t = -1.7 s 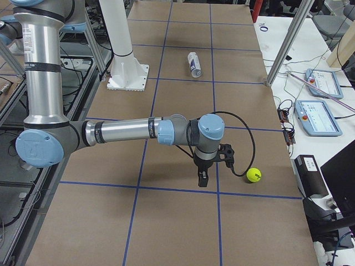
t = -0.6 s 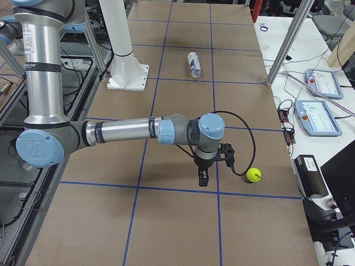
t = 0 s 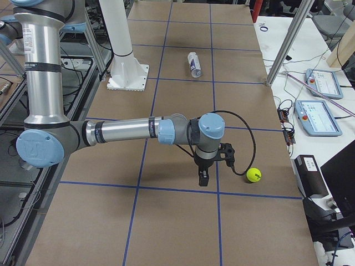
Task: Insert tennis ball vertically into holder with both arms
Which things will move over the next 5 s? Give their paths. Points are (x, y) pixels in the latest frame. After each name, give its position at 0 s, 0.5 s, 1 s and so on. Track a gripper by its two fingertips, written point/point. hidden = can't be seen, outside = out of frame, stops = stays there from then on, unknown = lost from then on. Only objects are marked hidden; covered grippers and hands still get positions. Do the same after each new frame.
robot's left gripper: outside outside (231, 18)/(222, 21) (221, 38)/(209, 40) (211, 49)/(198, 50) (202, 58)/(190, 59) (202, 61)/(190, 62) (204, 64)/(192, 66) (204, 66)/(192, 67) (203, 69)/(191, 70) (202, 71)/(190, 72)

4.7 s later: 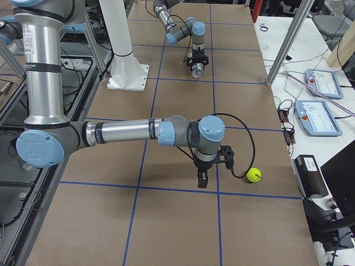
clear tennis ball can: (195, 64) (195, 64) (195, 65) (195, 65) (195, 65) (200, 60) (206, 53) (208, 54) (208, 59) (207, 63) (204, 66)
robot's left gripper: (202, 70)/(191, 71) (201, 71)/(190, 72) (200, 72)/(189, 73) (201, 75)/(189, 76) (201, 75)/(191, 76) (204, 68)/(195, 70) (214, 58)/(204, 60) (218, 57)/(207, 59) (221, 53)/(210, 56) (215, 55)/(205, 58) (211, 58)/(201, 61)

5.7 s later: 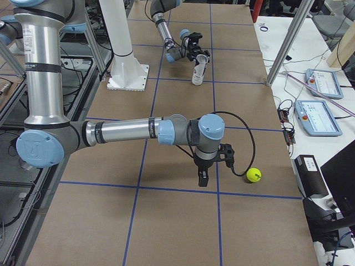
robot's right gripper: (200, 165)/(201, 184) (200, 165)/(201, 184) (200, 164)/(202, 183) (200, 164)/(202, 183) (200, 164)/(202, 183) (200, 164)/(202, 183) (203, 143)/(202, 160) (200, 120)/(197, 135) (188, 124)/(186, 137) (183, 126)/(181, 139) (182, 132)/(179, 144)

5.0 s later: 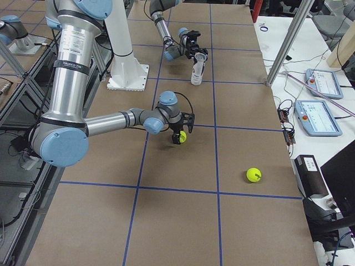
yellow tennis ball: (180, 137) (186, 124) (191, 111) (197, 85) (203, 55) (206, 48) (204, 49) (202, 51) (201, 53) (200, 56) (199, 56)
robot's right gripper: (182, 132)/(179, 144) (182, 131)/(180, 140) (191, 112)/(188, 121) (201, 78)/(198, 87) (205, 54)/(201, 61) (209, 45)/(204, 51) (207, 46)/(203, 52) (205, 49)/(200, 55) (203, 47)/(197, 55) (204, 46)/(198, 54) (206, 46)/(201, 54)

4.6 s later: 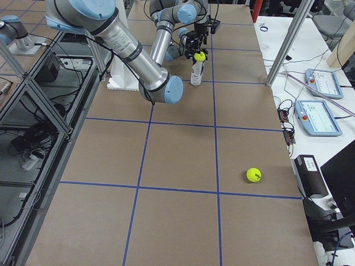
yellow tennis ball: (200, 56) (199, 56) (199, 56) (199, 56) (199, 56) (198, 62) (197, 71) (195, 79) stops
robot's right gripper: (205, 46)/(199, 54) (207, 46)/(201, 55) (209, 48)/(203, 57) (209, 49)/(203, 58) (208, 48)/(203, 57) (202, 49)/(199, 54) (198, 54)/(198, 54) (198, 55)/(198, 55) (203, 48)/(201, 52) (215, 53)/(211, 63) (222, 69)/(223, 80)

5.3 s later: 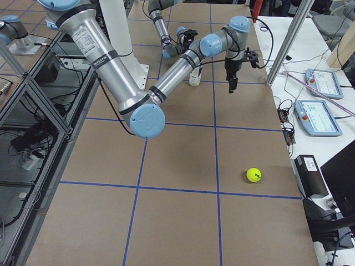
yellow tennis ball: (254, 175) (254, 175) (254, 175) (254, 175) (254, 175) (254, 175) (251, 156) (247, 123) (243, 89) (225, 65) (211, 48)
robot's right gripper: (229, 83)/(232, 95) (244, 120)/(249, 134) (245, 146)/(251, 161) (247, 161)/(254, 177) (250, 166)/(257, 180) (248, 168)/(255, 181) (250, 169)/(256, 178) (253, 135)/(255, 145) (243, 89)/(241, 99) (224, 54)/(220, 64) (209, 41)/(205, 51)

